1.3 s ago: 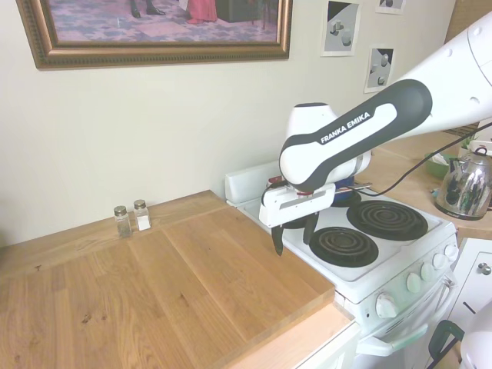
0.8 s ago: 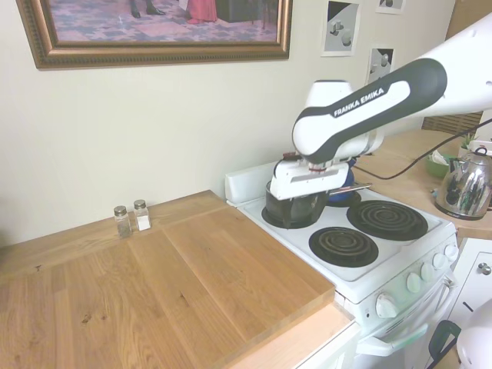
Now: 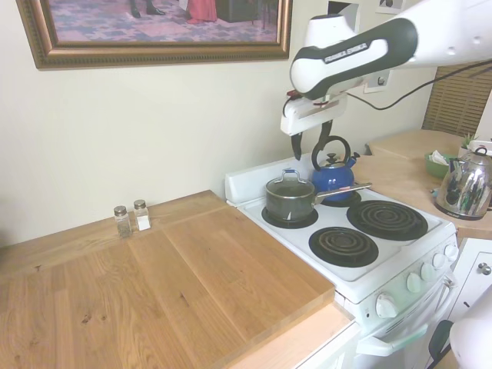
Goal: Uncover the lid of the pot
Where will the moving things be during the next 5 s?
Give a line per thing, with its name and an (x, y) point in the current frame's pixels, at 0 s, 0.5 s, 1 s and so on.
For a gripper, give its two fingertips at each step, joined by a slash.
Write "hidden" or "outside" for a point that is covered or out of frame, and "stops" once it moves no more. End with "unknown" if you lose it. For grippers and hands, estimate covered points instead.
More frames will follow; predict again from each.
glass pot lid: (290, 185) (290, 185) (290, 185) (290, 185) (289, 185) (291, 179) (257, 175) (237, 192) (224, 218) (217, 235) (218, 235)
robot gripper: (298, 160)/(321, 151) (286, 172)/(304, 162) (288, 180)/(300, 170) (290, 182)/(298, 174) (289, 180)/(294, 176) (291, 173)/(294, 171) (256, 167)/(260, 164) (236, 185)/(240, 182) (224, 211)/(228, 208) (217, 229)/(222, 225) (217, 230)/(225, 222)

